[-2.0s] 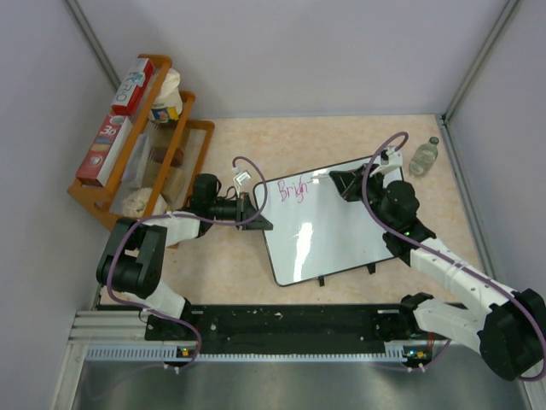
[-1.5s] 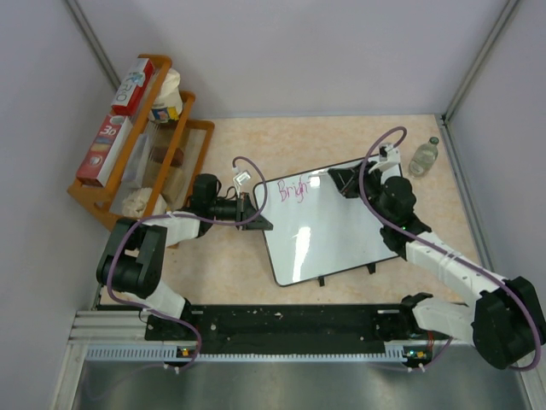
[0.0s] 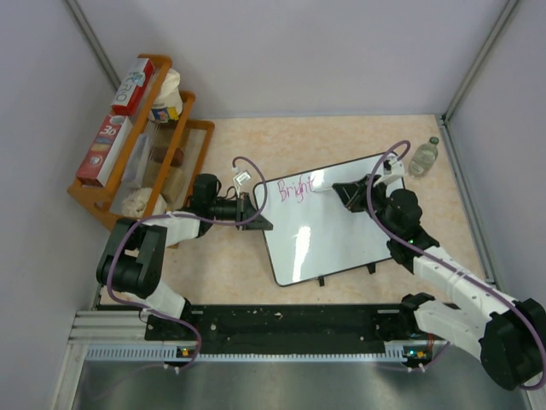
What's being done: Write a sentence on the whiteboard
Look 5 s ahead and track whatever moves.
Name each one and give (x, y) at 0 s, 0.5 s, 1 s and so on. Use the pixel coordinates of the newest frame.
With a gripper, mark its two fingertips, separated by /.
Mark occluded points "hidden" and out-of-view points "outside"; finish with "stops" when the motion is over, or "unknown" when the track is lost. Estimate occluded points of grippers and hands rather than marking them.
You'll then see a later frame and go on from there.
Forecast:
white marker with pink ink: (335, 186) (335, 178) (336, 177) (338, 177) (339, 177) (339, 176) (336, 174) (335, 179) (337, 184) (340, 182) (341, 176)
robot's right gripper: (336, 184)/(337, 184) (336, 173)/(338, 173) (335, 175)/(337, 175) (337, 176)/(339, 176) (340, 175)/(342, 175) (340, 173)/(342, 173) (336, 172)/(337, 172) (336, 177)/(337, 177) (339, 181)/(340, 181) (340, 180)/(342, 180) (346, 171)/(348, 172)

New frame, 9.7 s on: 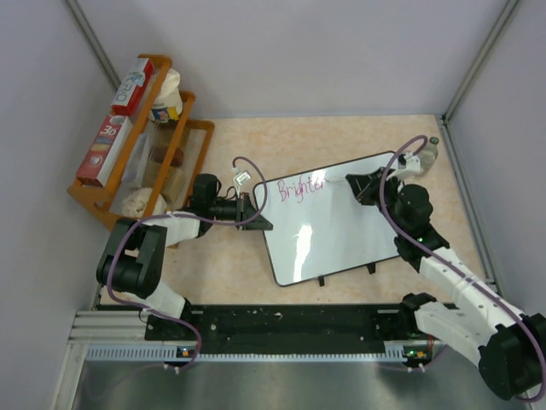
white marker with pink ink: (348, 177) (355, 178) (356, 178) (355, 179) (355, 181) (355, 182) (354, 184) (353, 181) (353, 174) (355, 171) (356, 169)
robot's right gripper: (349, 175)/(351, 175) (356, 175)/(358, 175) (357, 176)/(359, 176) (356, 177)/(358, 177) (356, 177)/(357, 178) (356, 180)/(357, 180) (355, 182)/(357, 182) (355, 173)/(356, 173) (355, 170)/(356, 170) (357, 168)/(358, 169) (361, 167)/(363, 167)

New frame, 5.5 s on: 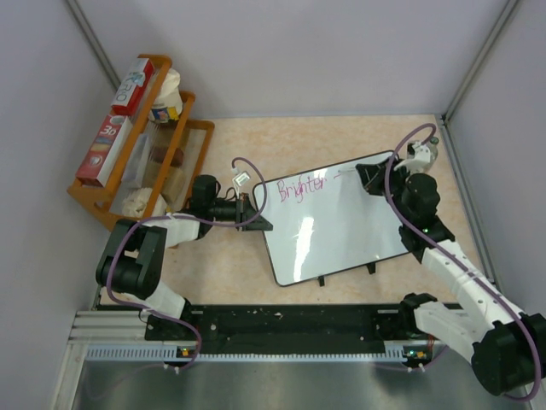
robot's right gripper: (359, 165)/(361, 165) (359, 167)/(360, 168) (358, 176)/(360, 176) (360, 177)/(361, 177) (362, 170)/(364, 171) (361, 158)/(363, 158) (361, 159)/(362, 160) (360, 166)/(362, 166) (360, 175)/(362, 175) (360, 176)/(362, 176) (360, 169)/(362, 169)

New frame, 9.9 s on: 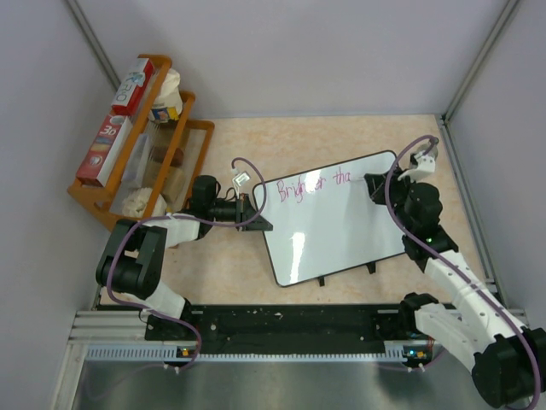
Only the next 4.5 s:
white marker with pink ink: (367, 177) (368, 176) (370, 170) (369, 169) (369, 175) (369, 173) (371, 168) (373, 171) (376, 177) (381, 179)
robot's right gripper: (368, 175)/(370, 175) (370, 173)/(371, 174) (371, 166)/(373, 166) (371, 165)/(373, 165) (371, 174)/(373, 174) (370, 171)/(372, 172) (372, 165)/(374, 166) (374, 168)/(376, 168) (375, 176)/(377, 176) (382, 177)/(383, 177)

